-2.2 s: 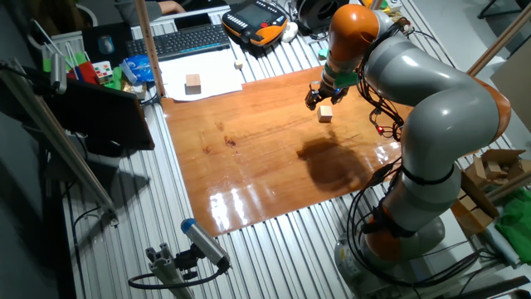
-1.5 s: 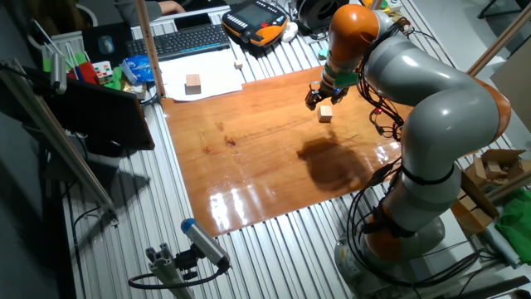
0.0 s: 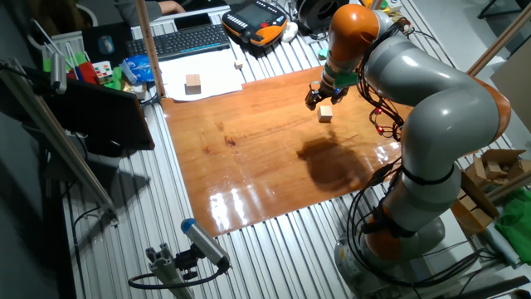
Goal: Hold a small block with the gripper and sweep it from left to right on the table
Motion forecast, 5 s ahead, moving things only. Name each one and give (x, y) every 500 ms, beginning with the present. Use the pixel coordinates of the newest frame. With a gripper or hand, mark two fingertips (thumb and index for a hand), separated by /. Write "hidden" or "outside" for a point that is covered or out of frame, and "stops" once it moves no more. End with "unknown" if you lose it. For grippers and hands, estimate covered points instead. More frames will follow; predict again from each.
gripper: (311, 107)/(332, 102) (311, 107)/(332, 102) (311, 107)/(332, 102) (314, 109)/(328, 103) (319, 108)/(323, 106) stops

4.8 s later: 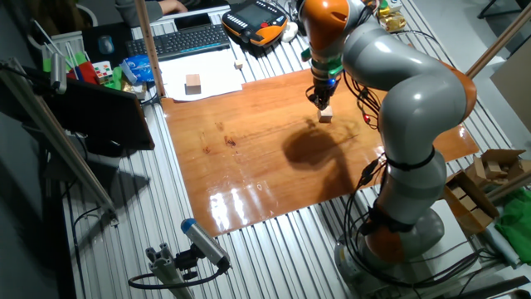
gripper: (321, 107)/(321, 107) (321, 107)/(321, 107) (321, 107)/(321, 107) (319, 108)/(323, 106) (317, 107)/(331, 102) (317, 101)/(333, 95) stops

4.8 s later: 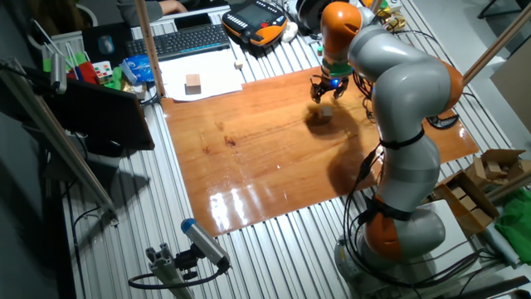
gripper: (317, 101)/(334, 97) (317, 102)/(334, 98) (316, 104)/(333, 101) (316, 106)/(333, 103) (315, 110)/(331, 107) stops

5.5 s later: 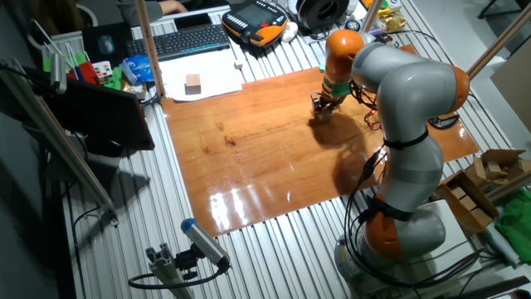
small wooden block: (325, 114) (324, 114) (321, 113) (318, 114) (316, 114) (315, 114) (312, 115) (309, 115) (306, 116) (303, 117) (300, 119)
gripper: (318, 112)/(328, 109) (316, 112)/(327, 109) (314, 110)/(324, 107) (311, 110)/(322, 107) (310, 110)/(321, 107) (308, 110)/(319, 108) (304, 112)/(315, 109) (302, 112)/(313, 110) (299, 113)/(310, 110) (296, 114)/(307, 112) (292, 114)/(304, 112)

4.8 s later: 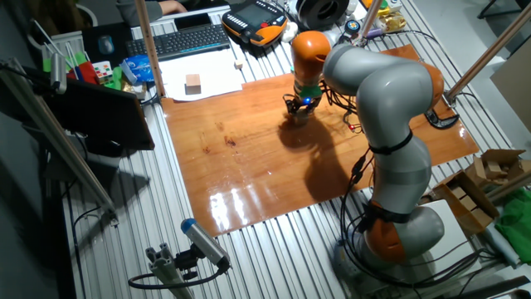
small wooden block: (301, 118) (297, 120) (295, 121) (293, 122) (290, 124) (287, 127) (283, 129) (280, 131) (277, 132) stops
gripper: (294, 114)/(305, 111) (291, 115)/(302, 113) (289, 116)/(301, 114) (287, 118)/(298, 116) (283, 120)/(295, 119) (280, 122)/(292, 121) (277, 124)/(289, 123) (274, 126)/(286, 125) (271, 128)/(283, 128) stops

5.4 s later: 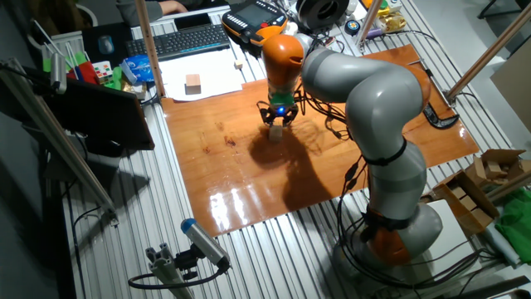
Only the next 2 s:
human hand: (179, 9)/(187, 11) (183, 7)/(189, 10) (189, 3)/(193, 7) (192, 10)/(192, 18) (202, 18)/(206, 28)
gripper: (271, 125)/(283, 125) (280, 124)/(282, 124) (286, 124)/(286, 124) stops

